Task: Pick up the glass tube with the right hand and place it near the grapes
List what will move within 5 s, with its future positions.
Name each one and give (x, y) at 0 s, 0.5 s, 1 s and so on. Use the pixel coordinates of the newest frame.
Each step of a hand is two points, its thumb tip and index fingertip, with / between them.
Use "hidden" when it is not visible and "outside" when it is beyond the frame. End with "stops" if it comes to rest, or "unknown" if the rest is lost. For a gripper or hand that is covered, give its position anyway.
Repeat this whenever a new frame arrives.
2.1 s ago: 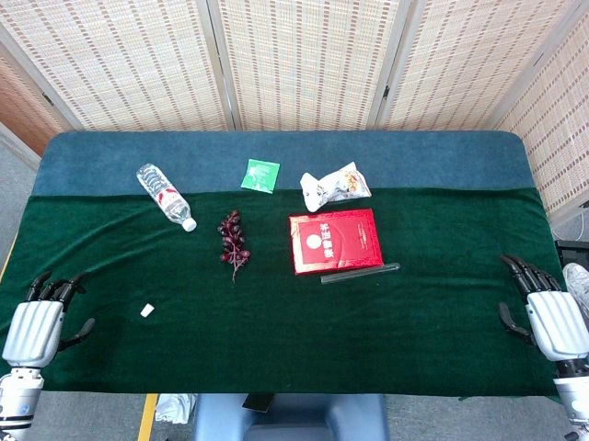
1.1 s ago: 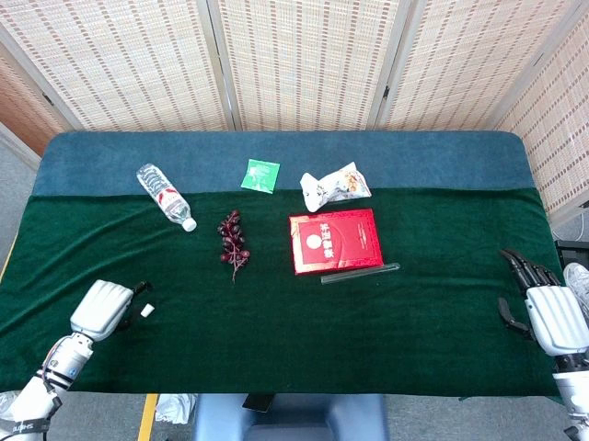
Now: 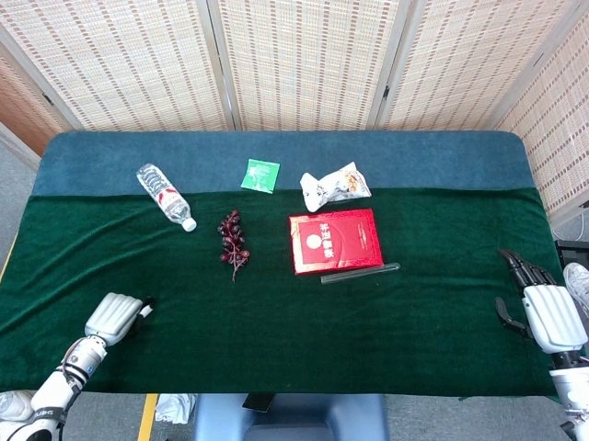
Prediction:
small white stopper: (145, 311) (134, 316) (134, 319) (134, 319) (134, 319) (134, 319) (134, 319) (135, 315) (137, 305) (136, 311) (135, 312)
left robot hand: (139, 319)/(151, 302) (124, 322)/(133, 309) (123, 328)/(134, 307) (124, 331)/(134, 296) (134, 335)/(140, 302) (136, 327)/(139, 308) (135, 325)/(139, 311) (135, 321)/(138, 308) (135, 311)/(136, 298) (134, 316)/(135, 302) (133, 318)/(134, 304)
right robot hand: (498, 297)/(498, 249) (496, 298)/(495, 249) (499, 299)/(499, 250) (502, 300)/(503, 251) (502, 300)/(502, 253) (502, 300)/(502, 253) (501, 300)/(502, 251) (496, 295)/(495, 248) (459, 284)/(453, 245) (399, 280)/(388, 260) (375, 283)/(363, 262)

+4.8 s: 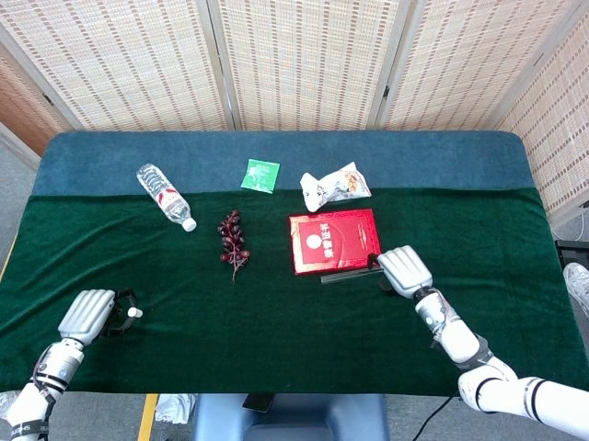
small white stopper: (135, 312) (135, 312) (135, 314) (135, 313) (134, 313) (130, 310) (143, 290) (181, 280) (206, 287) (213, 296) (216, 301)
clear glass tube: (361, 273) (361, 273) (361, 273) (361, 277) (361, 280) (359, 277) (341, 283) (301, 298) (282, 300) (271, 301) (265, 302)
left robot hand: (133, 318)/(134, 304) (133, 318)/(134, 304) (133, 319)/(134, 305) (133, 318)/(134, 305) (132, 319)/(133, 306) (129, 315)/(130, 302) (139, 297)/(141, 283) (177, 287)/(179, 273) (201, 293)/(204, 278) (208, 302)/(212, 289) (211, 306)/(215, 292)
right robot hand: (380, 282)/(370, 263) (366, 285)/(353, 262) (367, 282)/(356, 264) (368, 283)/(358, 268) (366, 286)/(357, 271) (365, 284)/(356, 269) (342, 289)/(337, 276) (300, 304)/(295, 289) (280, 306)/(276, 291) (270, 307)/(266, 293) (262, 309)/(258, 294)

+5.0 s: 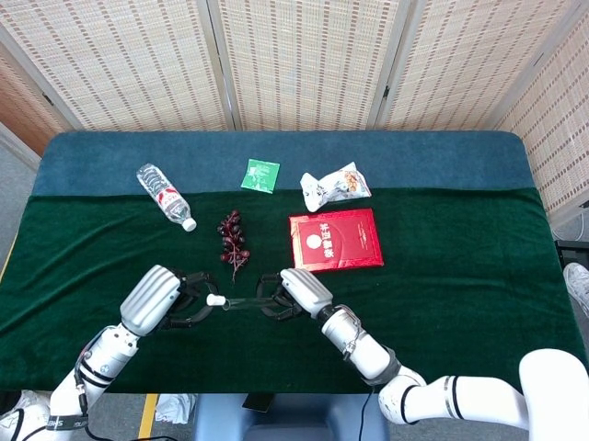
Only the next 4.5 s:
small white stopper: (216, 300) (217, 302) (218, 303) (219, 304) (218, 305) (222, 308) (245, 307) (258, 309) stops
clear glass tube: (265, 302) (264, 302) (262, 302) (261, 304) (260, 305) (262, 302) (283, 297) (295, 296) (297, 291) (297, 290)
left robot hand: (211, 306)/(215, 292) (211, 308)/(216, 294) (213, 310)/(218, 296) (214, 311)/(219, 297) (214, 312)/(219, 297) (210, 312)/(223, 270) (180, 301)/(191, 251) (166, 297)/(175, 248) (157, 293)/(165, 245) (90, 287)/(83, 241)
right robot hand: (262, 309)/(259, 294) (261, 309)/(256, 295) (256, 309)/(253, 295) (253, 310)/(249, 296) (252, 311)/(248, 297) (264, 308)/(260, 294) (289, 301)/(284, 288) (302, 300)/(297, 287) (310, 294)/(297, 271) (402, 270)/(389, 235)

